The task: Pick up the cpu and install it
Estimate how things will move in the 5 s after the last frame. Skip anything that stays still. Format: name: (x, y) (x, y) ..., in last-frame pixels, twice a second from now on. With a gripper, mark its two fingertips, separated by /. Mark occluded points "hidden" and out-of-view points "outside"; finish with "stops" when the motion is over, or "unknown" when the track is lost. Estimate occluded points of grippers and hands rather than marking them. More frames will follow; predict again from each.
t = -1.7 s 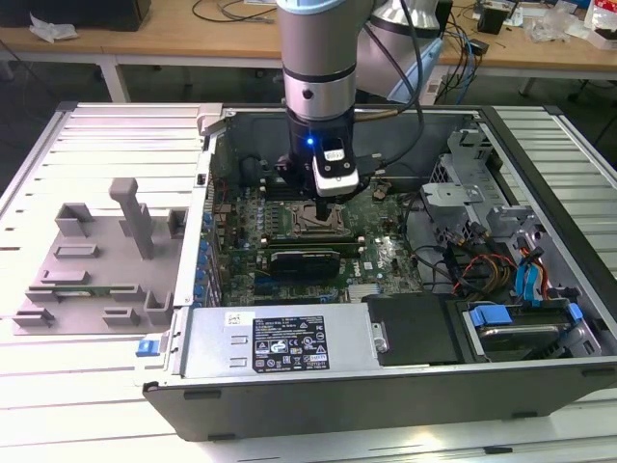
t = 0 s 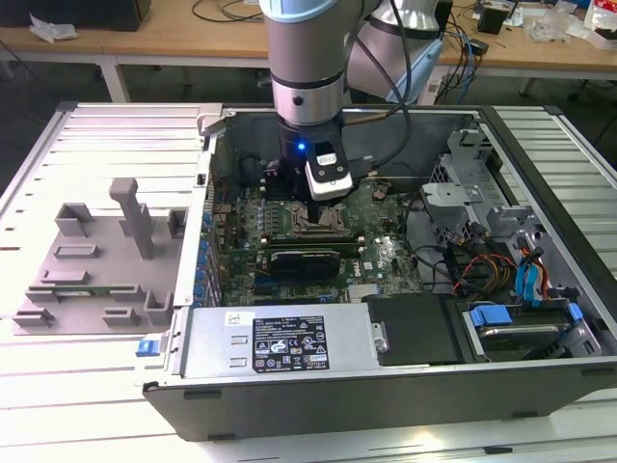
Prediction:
gripper: (315, 221)/(315, 221) (315, 221)/(314, 221) (314, 222)/(313, 222) (313, 223)/(312, 223) (313, 223)/(312, 223) (312, 224)/(312, 224) (310, 225)/(309, 225) (308, 226)/(307, 226) (305, 228)/(305, 228) (304, 231)/(304, 231) (300, 233)/(300, 233)

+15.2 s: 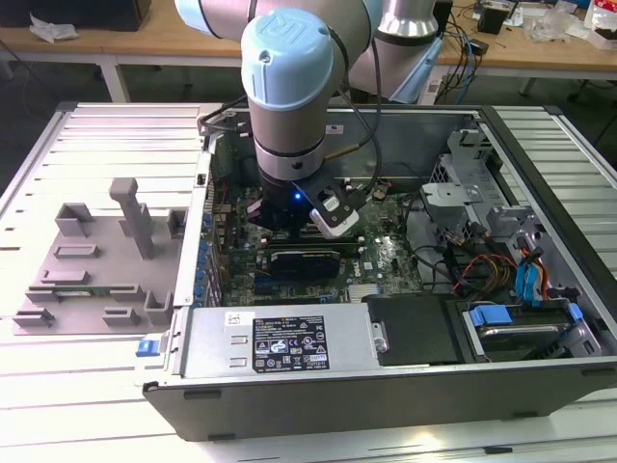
gripper: (295, 236)/(295, 236) (295, 236)/(295, 236) (297, 234)/(297, 234) (298, 231)/(298, 231) (295, 229)/(295, 230) (295, 226)/(295, 226) (297, 210)/(297, 210) (305, 211)/(304, 211) (315, 214)/(315, 214) (305, 219)/(305, 219) (308, 220)/(308, 220)

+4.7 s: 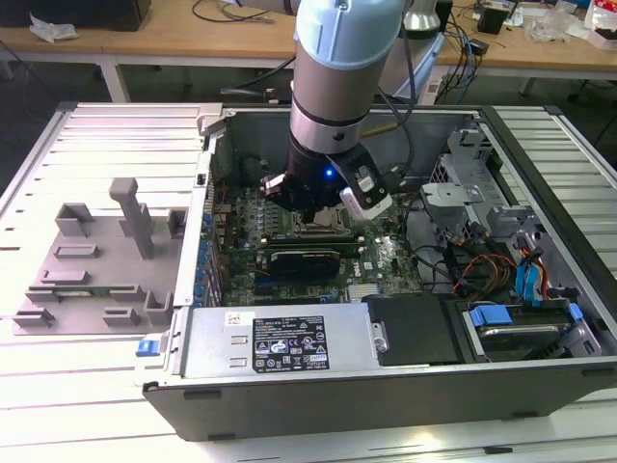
gripper: (308, 220)/(308, 220) (308, 221)/(308, 221) (309, 224)/(309, 224) (311, 227)/(310, 227) (310, 228)/(310, 228) (301, 231)/(301, 231) (298, 232)/(298, 232) (296, 230)/(296, 230) (295, 231)/(295, 231) (291, 231)/(291, 231) (289, 232)/(289, 232)

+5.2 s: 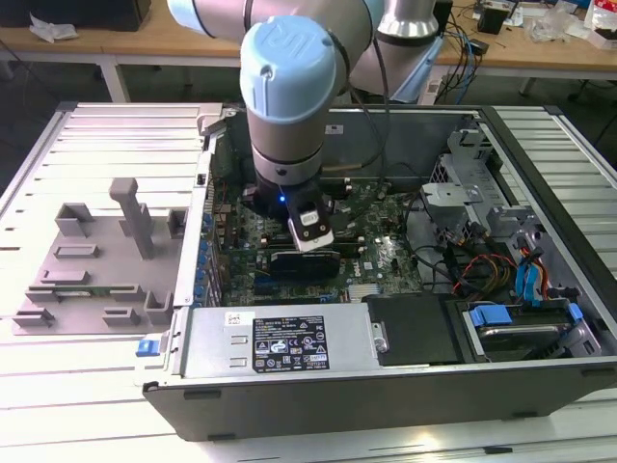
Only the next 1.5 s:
gripper: (290, 228)/(289, 228) (298, 221)/(297, 221) (310, 212)/(310, 212) (320, 210)/(320, 210)

